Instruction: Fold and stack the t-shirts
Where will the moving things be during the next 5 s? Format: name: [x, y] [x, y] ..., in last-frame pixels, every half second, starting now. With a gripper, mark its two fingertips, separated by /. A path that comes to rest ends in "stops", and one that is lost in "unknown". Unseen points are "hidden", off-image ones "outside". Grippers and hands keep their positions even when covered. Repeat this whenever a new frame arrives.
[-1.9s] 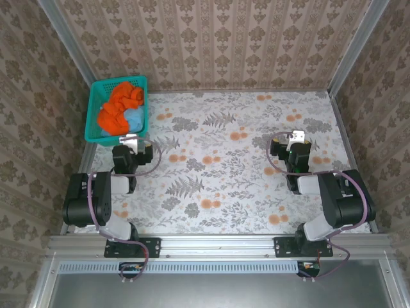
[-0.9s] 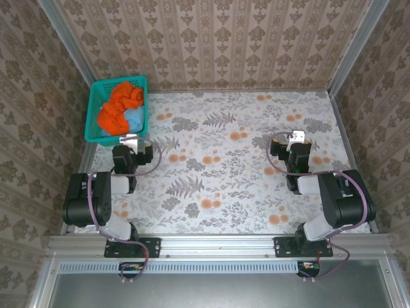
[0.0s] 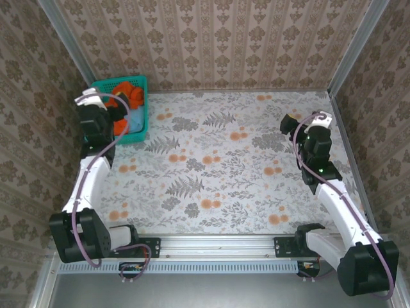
orange t-shirt: [120, 108] [120, 108] [120, 108] [120, 107] [131, 82] [148, 76] [173, 97] [198, 117] [208, 124] [208, 122] [206, 127]
robot's left gripper: [96, 104]/[119, 95] [103, 111]/[119, 98] [119, 106]/[132, 95] [128, 99]/[130, 98] [110, 36]/[110, 36] [150, 3]/[150, 3] [156, 85]/[172, 70] [161, 130]/[172, 123] [167, 148]/[180, 141] [175, 136]/[175, 136] [165, 108]/[167, 107]
robot's right gripper: [290, 116]/[312, 124] [221, 146]/[239, 143] [208, 168]/[226, 163] [207, 168]/[225, 164] [206, 166]/[223, 162] [217, 155]/[237, 151] [246, 137]/[268, 139] [244, 150]/[258, 154] [237, 155]/[247, 159] [243, 150]/[244, 150] [248, 135]/[248, 135]

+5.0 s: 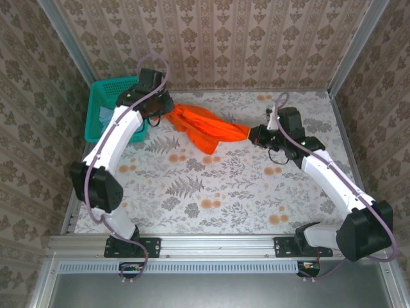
orange t-shirt: [206, 127] [186, 151] [186, 151] [194, 150] [207, 148] [218, 144] [220, 133] [221, 136] [222, 138] [222, 139] [219, 141]
robot's left gripper: [166, 107]/[168, 107] [141, 143]/[162, 134] [176, 170]/[197, 168] [191, 185]/[193, 185] [170, 155]/[170, 155] [152, 169]/[153, 169] [162, 104]/[166, 103] [157, 125]/[168, 122] [164, 152]/[172, 149] [166, 152]/[172, 150] [154, 153]/[162, 150]
robot's right gripper: [248, 134]/[249, 135] [218, 169]/[230, 170] [215, 154]/[224, 157] [211, 156]/[213, 156] [241, 145]/[241, 145] [283, 158]/[283, 158] [292, 160]/[293, 161] [291, 171]/[292, 171] [288, 170]/[289, 171] stops

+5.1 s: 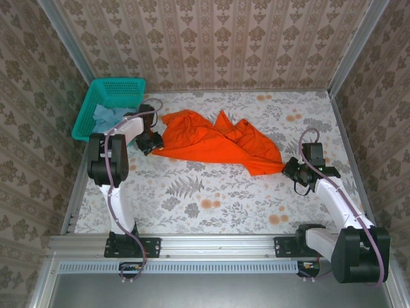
orange t-shirt: [218, 142] [218, 142] [218, 142] [219, 143] [223, 126] [228, 97] [233, 67] [237, 79] [240, 102] [243, 120] [243, 121]
robot's left gripper: [152, 153]/[159, 150] [148, 160]/[160, 155] [151, 158]/[158, 155] [158, 154]/[158, 154] [153, 135]/[153, 135] [159, 141]/[159, 141] [145, 32]/[145, 32] [147, 166]/[158, 162] [147, 122]/[163, 115] [169, 136]/[181, 132] [173, 134]/[173, 134]
robot's right gripper: [287, 170]/[287, 170] [287, 170]/[287, 170] [286, 170]/[287, 170] [287, 174]/[288, 174] [290, 156]/[290, 156] [289, 160]/[290, 160] [326, 50]/[326, 50] [291, 161]/[297, 165] [289, 148]/[301, 157] [269, 161]/[278, 167] [270, 167]/[278, 172]

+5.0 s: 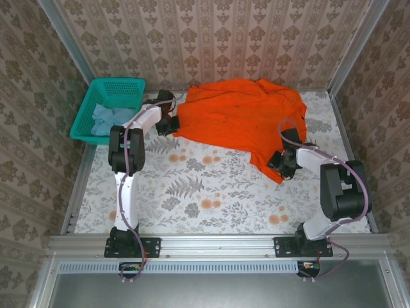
orange t-shirt: [243, 121] [234, 135] [227, 144] stops
robot's left gripper: [173, 134]/[173, 134] [160, 170]/[160, 170] [150, 175]/[159, 172] [143, 180]/[152, 174] [153, 184]/[159, 179] [153, 184]/[159, 179] [153, 183]/[159, 179] [152, 181]/[157, 178] stops
robot's right gripper: [270, 167]/[278, 172] [270, 192]/[278, 195] [266, 180]/[278, 188] [283, 185]/[292, 195] [278, 203]/[286, 211] [282, 209]/[288, 218] [278, 208]/[283, 219] [281, 211]/[283, 218] [280, 208]/[284, 217] [283, 207]/[286, 214] [285, 211]/[285, 212]

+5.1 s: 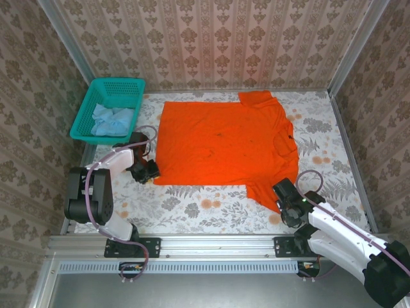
robot's left gripper: [151, 180]/[156, 178] [153, 179]/[153, 179] [152, 181]/[152, 181] [148, 187]/[155, 183] [152, 189]/[157, 186] [152, 192]/[156, 189] [151, 191]/[156, 188] [153, 189]/[158, 186] [153, 189]/[155, 188] [154, 188]/[154, 188] [155, 178]/[155, 178]
robot's right gripper: [285, 211]/[285, 212] [282, 208]/[282, 208] [280, 202]/[280, 203] [281, 205]/[281, 206] [281, 205]/[281, 206] [281, 205]/[281, 206] [281, 205]/[281, 206] [280, 205]/[281, 205] [280, 205]/[281, 205] [278, 206]/[279, 207] [276, 196]/[277, 196]

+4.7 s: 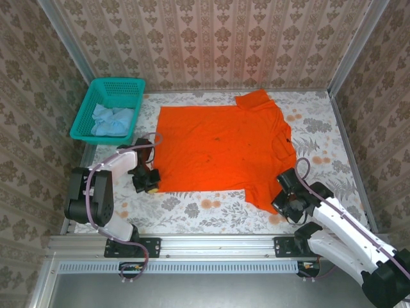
orange t-shirt: [225, 149] [225, 141] [225, 136] [225, 133] [225, 133] [223, 135] [221, 138] [219, 146] [215, 149] [216, 150] [218, 153]
robot's left gripper: [154, 191]/[154, 191] [155, 161]/[155, 161] [158, 140]/[158, 140] [154, 144]/[157, 142] [153, 142]/[163, 136] [166, 159]/[173, 157] [153, 169]/[161, 166] [149, 177]/[157, 174] [147, 171]/[157, 167] [147, 180]/[156, 176] [147, 184]/[156, 180]
robot's right gripper: [278, 210]/[279, 210] [274, 169]/[274, 169] [274, 131]/[274, 131] [267, 124]/[267, 124] [281, 131]/[291, 136] [273, 159]/[278, 163] [274, 162]/[283, 170] [277, 172]/[288, 183] [282, 170]/[289, 177] [272, 179]/[279, 184] [283, 184]/[288, 192]

